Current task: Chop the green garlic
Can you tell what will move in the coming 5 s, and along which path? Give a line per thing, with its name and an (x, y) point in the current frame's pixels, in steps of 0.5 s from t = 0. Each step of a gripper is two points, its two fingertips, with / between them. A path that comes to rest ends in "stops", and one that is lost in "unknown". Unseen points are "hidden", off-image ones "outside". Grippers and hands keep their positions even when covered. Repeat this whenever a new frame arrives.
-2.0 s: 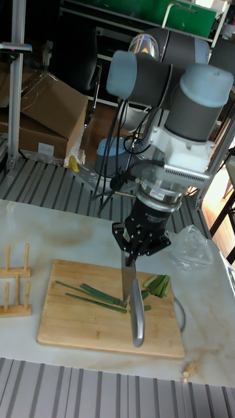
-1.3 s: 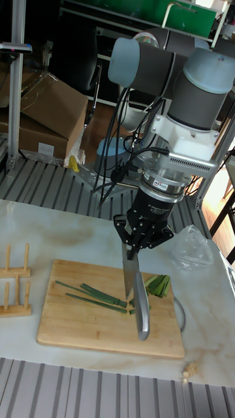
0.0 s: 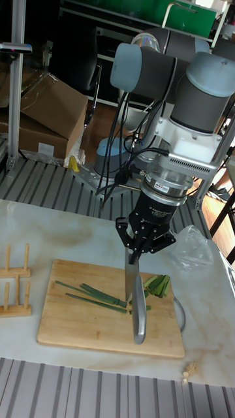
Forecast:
steel kitchen knife: (135, 289) (131, 288) (126, 287) (127, 298) (126, 300) (118, 307) (110, 314) (103, 318) (99, 315) (99, 315) (98, 317)
black two-finger gripper: (130, 263)/(133, 264) (127, 263)/(130, 264) (124, 263)/(127, 264) (124, 268)/(128, 268) (124, 275)/(128, 276) (118, 283)/(121, 284) (111, 291)/(115, 292) (105, 295)/(109, 296) (102, 294)/(106, 295) (102, 294)/(106, 295) (102, 296)/(106, 297)

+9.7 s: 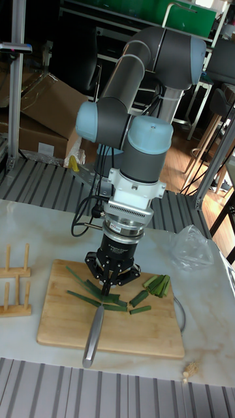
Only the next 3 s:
broad green garlic leaves: (99, 292) (100, 292) (100, 292) (101, 291) (101, 291) (97, 292) (94, 292)
thin green garlic leaf: (97, 303) (97, 303) (97, 302) (97, 302) (97, 302) (95, 302) (92, 301)

